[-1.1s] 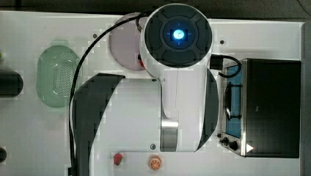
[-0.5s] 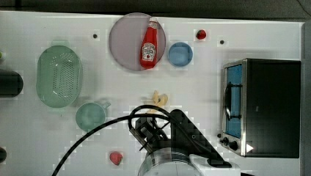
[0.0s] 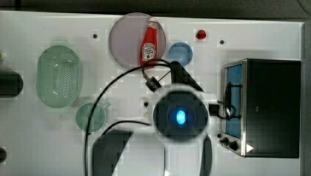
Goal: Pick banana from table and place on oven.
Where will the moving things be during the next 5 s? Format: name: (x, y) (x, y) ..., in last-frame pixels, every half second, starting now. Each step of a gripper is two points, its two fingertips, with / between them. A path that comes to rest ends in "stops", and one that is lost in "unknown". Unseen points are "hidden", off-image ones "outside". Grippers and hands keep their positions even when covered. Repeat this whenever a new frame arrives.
peeled yellow banana: (157, 103) hidden (157, 103) hidden hidden hidden hidden (224, 79) hidden hidden hidden
gripper: (177, 113)/(157, 89) (167, 112)/(153, 96) (163, 113)/(149, 98) (158, 113)/(146, 101) (152, 107)/(147, 102) (156, 114)/(149, 108) (166, 90)/(159, 81) (218, 94)/(211, 83) (274, 111)/(267, 102) (290, 120)/(276, 105) (299, 116)/(276, 97)

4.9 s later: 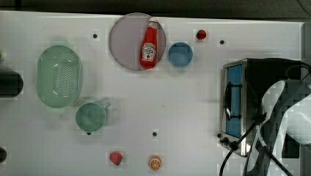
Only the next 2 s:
gripper: (297, 116)/(276, 97) (269, 111)/(246, 91) (199, 105)/(176, 78) (163, 125)/(141, 95) (180, 123)/(162, 91)

